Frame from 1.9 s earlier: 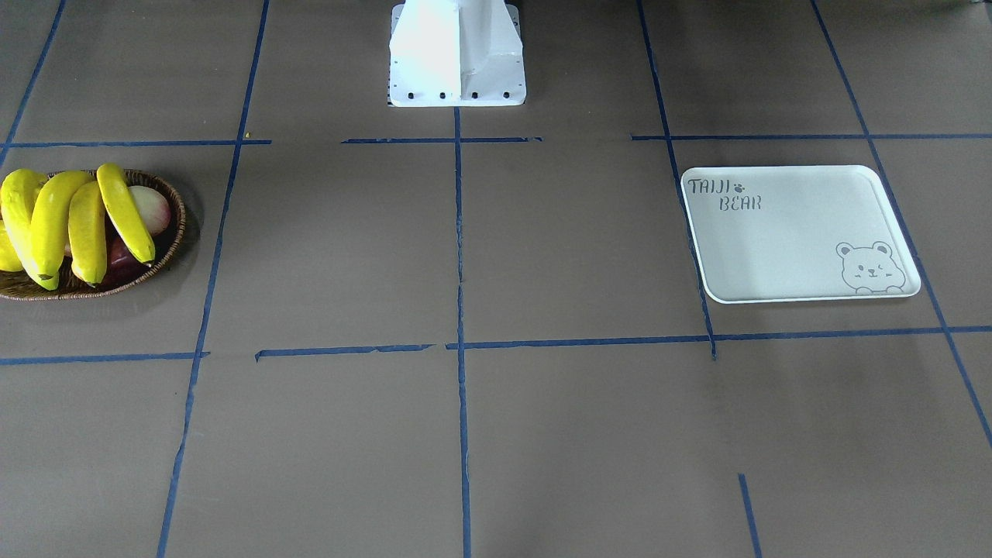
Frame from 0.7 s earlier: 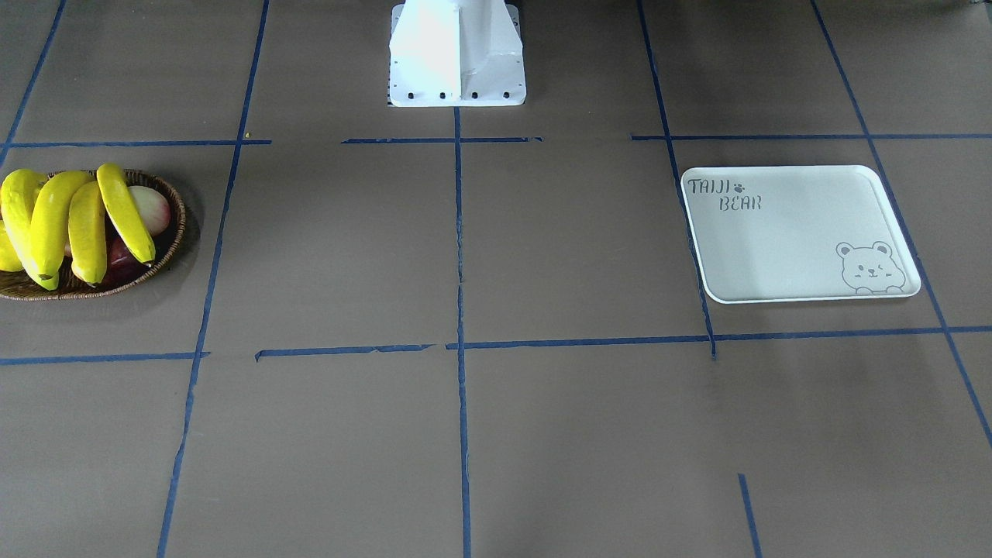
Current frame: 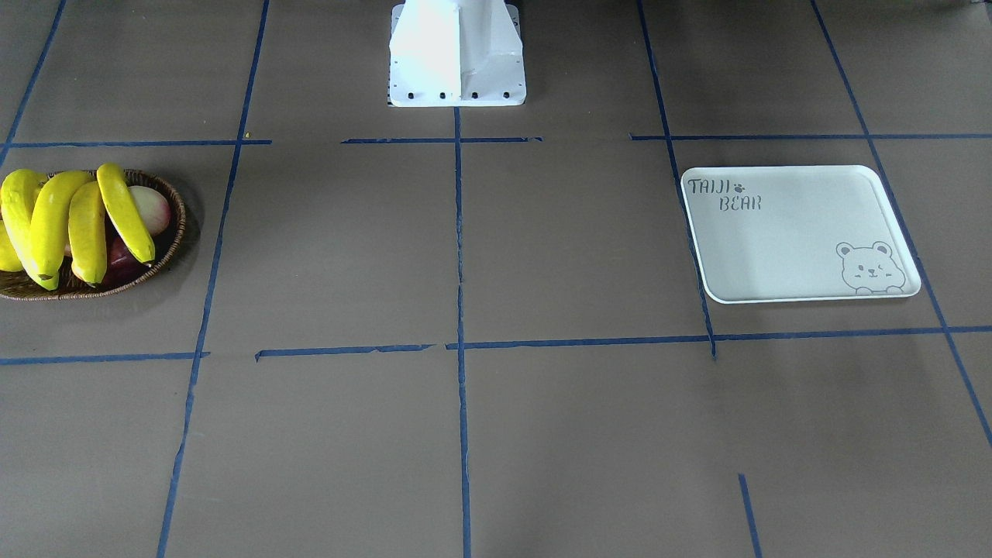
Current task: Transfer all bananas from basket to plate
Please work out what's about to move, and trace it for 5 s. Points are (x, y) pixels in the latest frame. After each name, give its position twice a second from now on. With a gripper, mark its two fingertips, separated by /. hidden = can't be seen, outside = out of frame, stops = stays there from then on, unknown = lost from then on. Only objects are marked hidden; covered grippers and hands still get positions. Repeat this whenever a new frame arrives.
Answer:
slender yellow banana: (124, 212) (124, 212) (124, 212) (124, 212) (124, 212) (129, 212) (146, 212) (163, 211) (199, 203) (308, 164) (416, 125)
robot's left gripper: outside outside outside outside outside outside outside outside outside (878, 248)/(836, 246) (658, 212)/(615, 201)
robot's right gripper: outside outside (105, 156)/(42, 172) (143, 163)/(85, 182) (148, 167)/(93, 185) (144, 171)/(95, 187) (134, 177)/(112, 184) (127, 164)/(105, 171) (216, 170)/(196, 176) (339, 136)/(321, 143) (442, 83)/(426, 95)

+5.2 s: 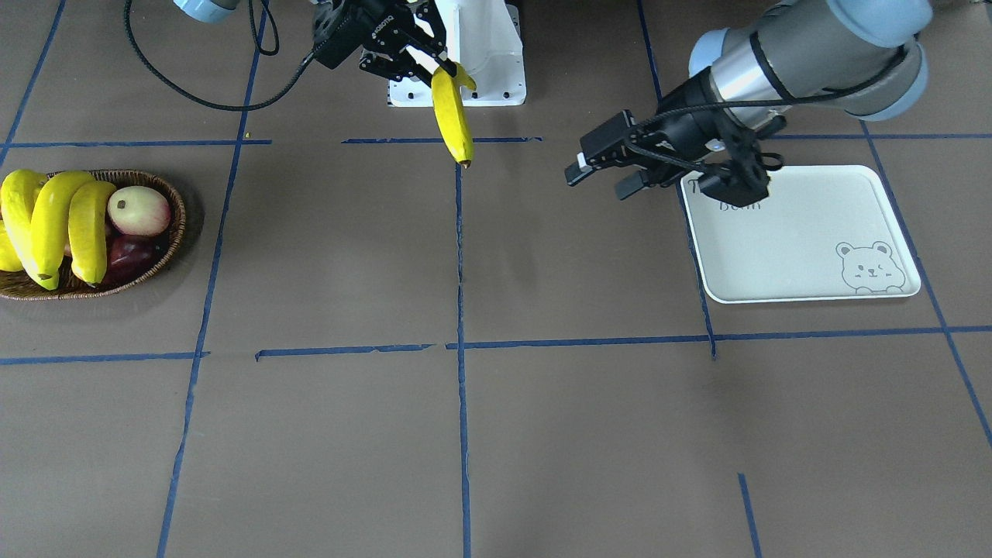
slender yellow banana: (449, 113) (460, 112) (466, 112) (466, 113) (488, 127) (547, 164) (620, 198) (770, 212) (853, 225) (863, 234) (865, 236)
robot's left gripper: (617, 196)/(571, 183) (529, 153)/(480, 140) (485, 135)/(437, 123) (478, 121)/(432, 107) (460, 117)/(442, 112) (479, 130)/(463, 127) (621, 221)/(606, 221) (805, 245)/(790, 247) (860, 233)/(845, 237) (874, 232)/(846, 240) (870, 224)/(824, 231)
robot's right gripper: (456, 73)/(440, 86) (468, 67)/(452, 80) (471, 67)/(455, 80) (471, 68)/(455, 81) (472, 66)/(452, 83) (475, 51)/(431, 89) (413, 97)/(362, 121) (318, 149)/(264, 162) (266, 169)/(210, 180) (234, 178)/(177, 186) (126, 179)/(62, 188)

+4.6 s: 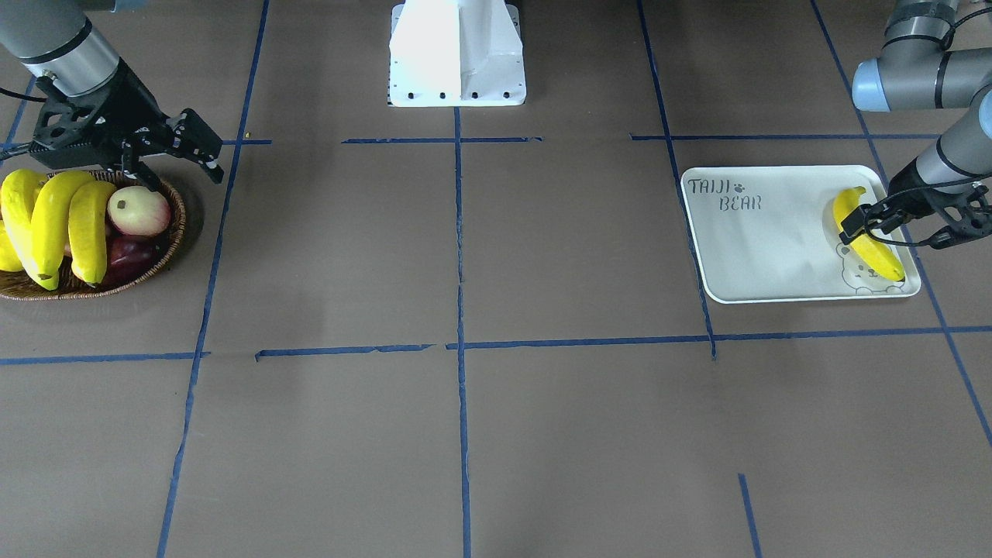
robot's left gripper: (878, 231)/(842, 240) (867, 222)/(821, 228) (837, 218)/(793, 227) (827, 217)/(783, 226) (825, 216)/(781, 224) (824, 215)/(780, 223) (823, 214)/(779, 221) (822, 212)/(778, 219) (820, 210)/(777, 218) (784, 211)/(741, 219) (683, 199)/(639, 204)
robot's right gripper: (220, 180)/(162, 187) (95, 174)/(30, 185) (15, 165)/outside (30, 170)/outside (40, 173)/outside (35, 183)/outside (35, 188)/(5, 196) (29, 182)/(5, 189) outside (2, 176)/outside (134, 163)/(114, 170)

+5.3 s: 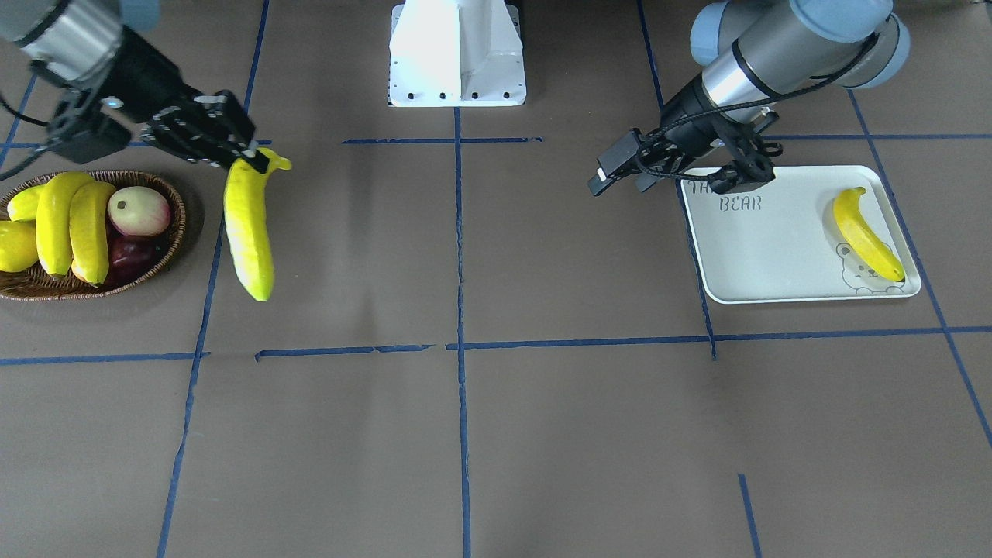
long bright yellow banana: (248, 223) (346, 185) (416, 158) (427, 155) (438, 151) (442, 149) (513, 170) (612, 200) (700, 224) (744, 230) (788, 235)
robot's left gripper: (635, 188)/(592, 191) (568, 183)/(526, 188) (497, 181)/(452, 183) (460, 173)/(415, 175) (441, 159)/(403, 159) (431, 164)/(414, 166) (450, 183)/(434, 186) (570, 239)/(556, 245) (710, 236)/(695, 242) (791, 228)/(775, 235) (823, 242)/(807, 249)
robot's right gripper: (268, 166)/(248, 172) (383, 130)/(366, 139) (432, 102)/(416, 114) (445, 96)/(429, 108) (446, 95)/(430, 108) (447, 94)/(428, 108) (448, 72)/(407, 105) (395, 101)/(349, 124) (332, 122)/(276, 133) (316, 128)/(259, 137) (316, 130)/(258, 139)

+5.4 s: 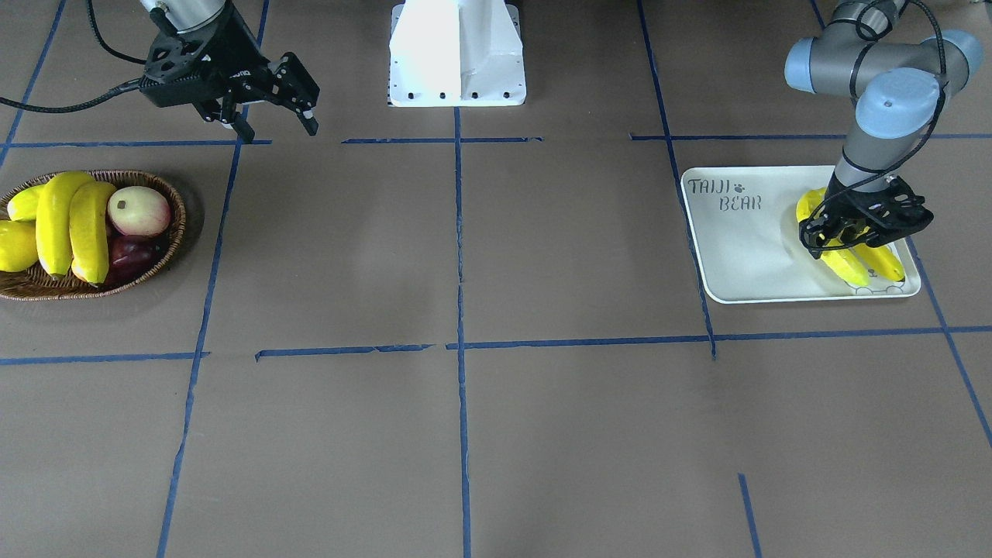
thick curved yellow banana: (54, 223) (54, 223) (54, 223) (54, 223) (54, 223) (52, 222) (45, 219) (38, 216) (64, 212) (126, 207) (189, 203)
robot's left gripper: (837, 246)/(815, 254) (843, 240)/(793, 255) (763, 230)/(718, 242) (709, 225)/(666, 237) (690, 225)/(647, 234) (686, 226)/(644, 234) (685, 226)/(643, 234) (684, 226)/(643, 234) (683, 226)/(641, 234) (672, 225)/(630, 232) (611, 214)/(573, 213)
robot's right gripper: (313, 132)/(255, 140) (260, 130)/(200, 139) (149, 147)/(86, 157) (79, 165)/(24, 173) (74, 192)/(20, 196) (79, 198)/(32, 201) (83, 194)/(40, 198) (74, 193)/(49, 195) (43, 175)/(23, 178) (63, 156)/(44, 164) (170, 171)/(153, 179)

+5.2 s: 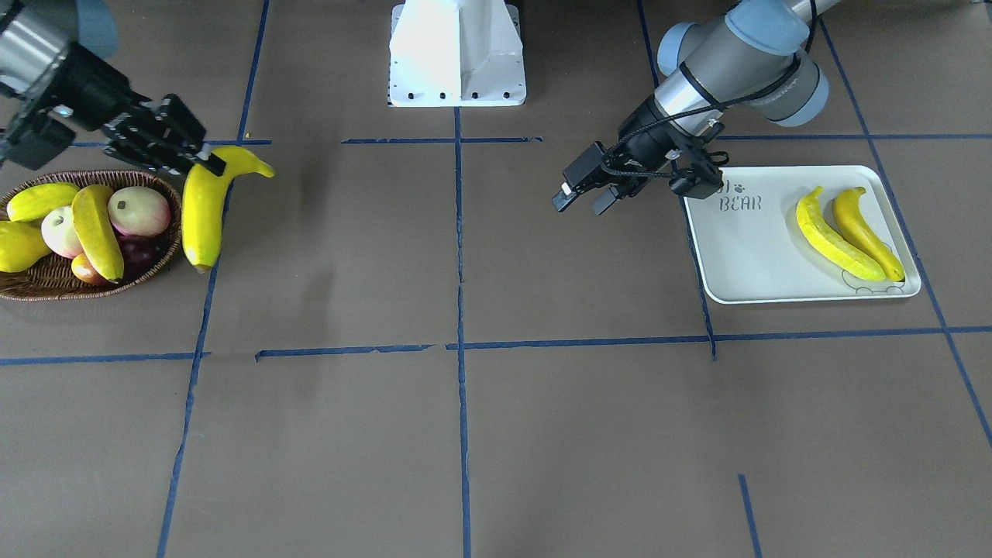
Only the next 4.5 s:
thick curved yellow banana: (208, 201) (315, 168) (390, 145) (397, 145) (399, 147) (401, 150) (491, 169) (618, 196) (727, 219) (766, 232)
robot's left gripper: (590, 212)/(554, 208) (513, 191)/(473, 177) (453, 164)/(409, 147) (422, 168)/(377, 154) (401, 161)/(368, 151) (392, 162)/(375, 156) (424, 197)/(407, 194) (600, 241)/(585, 244) (738, 235)/(724, 242) (782, 246)/(768, 254)
robot's right gripper: (229, 170)/(213, 179) (371, 125)/(356, 139) (403, 113)/(389, 127) (407, 111)/(392, 125) (407, 112)/(392, 125) (409, 103)/(381, 130) (398, 97)/(363, 132) (353, 117)/(317, 149) (316, 151)/(273, 176) (296, 163)/(250, 186)

